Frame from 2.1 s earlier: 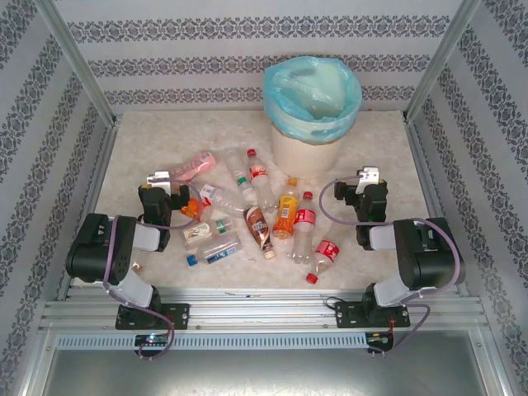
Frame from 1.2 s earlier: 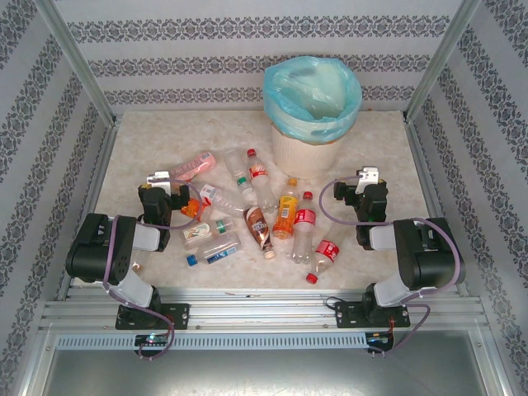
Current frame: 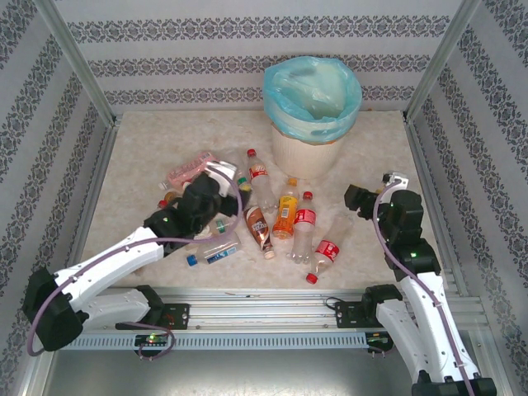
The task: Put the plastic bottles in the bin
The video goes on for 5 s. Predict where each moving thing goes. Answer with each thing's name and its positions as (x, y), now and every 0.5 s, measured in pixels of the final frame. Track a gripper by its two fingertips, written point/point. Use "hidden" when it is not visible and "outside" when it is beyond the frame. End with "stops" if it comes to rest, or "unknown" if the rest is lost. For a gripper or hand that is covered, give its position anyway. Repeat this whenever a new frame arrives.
clear cola bottle with red label: (329, 246) (329, 246) (329, 246) (329, 246) (330, 246) (331, 245) (331, 244) (332, 219) (326, 220) (324, 220) (324, 216)
robot's left gripper: (219, 175)/(244, 186) (291, 244)/(309, 259) (297, 273)/(313, 286) (304, 276)/(319, 289) (309, 277)/(318, 285) (310, 278)/(317, 284) (308, 277)/(314, 283) (308, 252)/(314, 259) (301, 253)/(307, 261) (298, 253)/(304, 260) (292, 242)/(305, 260)
robot's right gripper: (352, 186)/(375, 191) (349, 208)/(367, 216) (353, 206)/(370, 215) (354, 209)/(370, 218) (354, 208)/(369, 217) (356, 207)/(371, 216) (359, 206)/(374, 216) (343, 191)/(362, 204) (333, 188)/(345, 195) (330, 191)/(338, 195) (330, 186)/(338, 189)

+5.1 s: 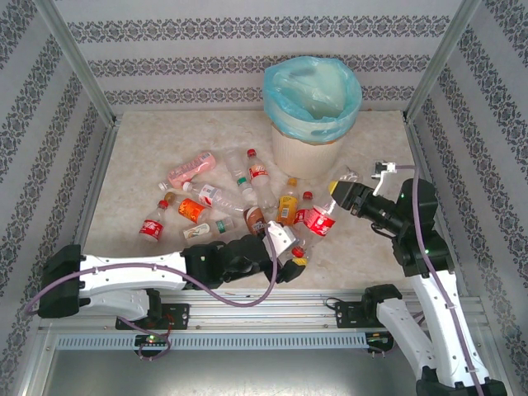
clear cola bottle with red label: (324, 215) (326, 167) (329, 98) (327, 89) (326, 80) (321, 88) (321, 103) hidden (325, 111) stops
robot's left gripper: (290, 238)/(305, 259) (280, 221)/(301, 250) (241, 198)/(271, 220) (234, 195)/(265, 215) (232, 200)/(263, 219) (233, 201)/(263, 220) (232, 200)/(262, 219) (226, 201)/(255, 219) (199, 202)/(229, 214) (261, 228)/(283, 239) (293, 245)/(315, 256)
robot's right gripper: (330, 184)/(337, 187) (330, 161)/(338, 163) (330, 77)/(344, 77) (311, 23)/(328, 21) (325, 48)/(339, 48) (321, 56)/(335, 56) (316, 56)/(339, 56) (300, 48)/(324, 45) (281, 116)/(304, 106) (342, 182)/(363, 181) (391, 193)/(415, 195)

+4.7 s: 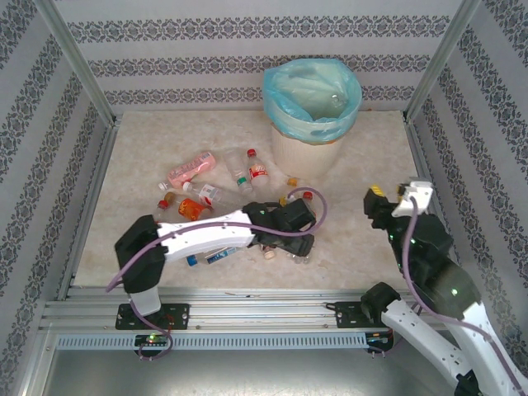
clear cola bottle with red label: (304, 229) (304, 229) (307, 224) (310, 215) (306, 205) (289, 195) (275, 187) (279, 190) (283, 192) (283, 191) (287, 174)
robot's left gripper: (282, 234)/(304, 244) (293, 247)/(315, 258) (297, 250)/(313, 258) (299, 246)/(314, 255) (295, 238)/(309, 248) (276, 224)/(290, 236) (264, 219)/(277, 232) (267, 223)/(279, 238) (269, 225)/(280, 241) (267, 225)/(278, 241) (242, 213)/(265, 238)
robot's right gripper: (373, 185)/(395, 186) (391, 194)/(415, 197) (388, 196)/(414, 198) (388, 196)/(415, 198) (385, 196)/(410, 198) (362, 187)/(383, 185) (319, 167)/(336, 164) (287, 145)/(301, 142) (289, 142)/(303, 140) (285, 145)/(288, 145) (299, 124)/(302, 123)

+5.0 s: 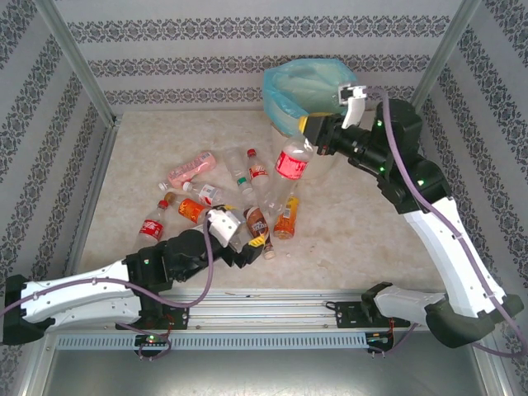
clear cola bottle with red label: (288, 172) (294, 111) (287, 76) (289, 68) (302, 60) (321, 68) (315, 88) (312, 106) (313, 112) hidden (314, 113)
robot's left gripper: (238, 211)/(263, 236) (214, 200)/(245, 222) (216, 201)/(247, 222) (214, 203)/(245, 222) (209, 201)/(241, 220) (206, 205)/(238, 222) (215, 208)/(246, 226) (215, 207)/(246, 225) (214, 206)/(245, 224) (209, 202)/(242, 217) (185, 194)/(216, 202)
robot's right gripper: (302, 119)/(305, 119) (325, 52)/(332, 51) (296, 36)/(303, 34) (301, 29)/(307, 28) (316, 19)/(323, 18) (328, 26)/(335, 25) (310, 60)/(315, 59) (305, 67)/(317, 64) (306, 60)/(318, 58) (302, 50)/(317, 46) (293, 141)/(305, 137)

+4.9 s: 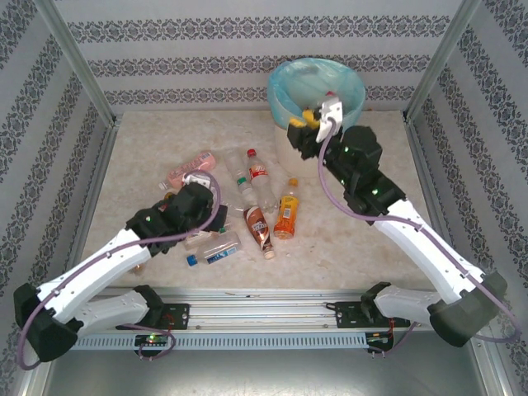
pink bottle: (190, 170) (190, 170) (190, 170) (189, 171) (187, 172) (183, 163) (175, 142) (220, 165) (229, 174) (230, 177) (231, 182)
robot's left gripper: (188, 202)/(219, 209) (168, 164)/(198, 166) (181, 148)/(205, 155) (189, 158)/(209, 164) (190, 160)/(209, 167) (192, 165)/(208, 172) (180, 122)/(197, 129) (222, 153)/(237, 170) (228, 162)/(242, 181) (237, 176)/(249, 199) (236, 177)/(249, 200)
robot's right gripper: (291, 118)/(304, 114) (314, 156)/(325, 154) (307, 163)/(318, 160) (310, 161)/(322, 159) (308, 162)/(320, 160) (303, 160)/(314, 158) (295, 148)/(306, 146) (248, 170)/(259, 160) (224, 182)/(240, 164) (225, 199)/(240, 176) (224, 198)/(237, 178)

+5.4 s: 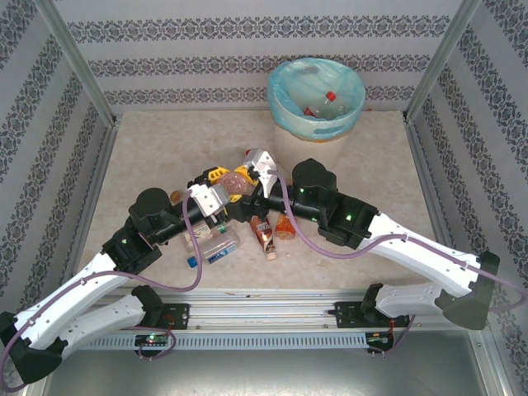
pink bottle: (233, 185) (236, 177) (269, 137) (323, 86) (326, 88) (311, 96) (309, 100) stops
robot's left gripper: (233, 175)/(247, 198) (230, 170)/(248, 198) (216, 163)/(243, 197) (242, 152)/(267, 185) (263, 153)/(284, 184) (255, 147)/(279, 178) (254, 148)/(278, 179) (253, 148)/(277, 178) (224, 146)/(253, 171) (213, 191)/(241, 206) (206, 187)/(232, 187)
robot's right gripper: (220, 197)/(234, 176) (222, 191)/(229, 179) (262, 151)/(275, 142) (331, 68)/(348, 67) (322, 72)/(335, 75) (300, 83)/(318, 86) (304, 90)/(322, 94) (303, 75)/(329, 82) (295, 49)/(328, 51) (275, 133)/(300, 128) (289, 160)/(314, 156)

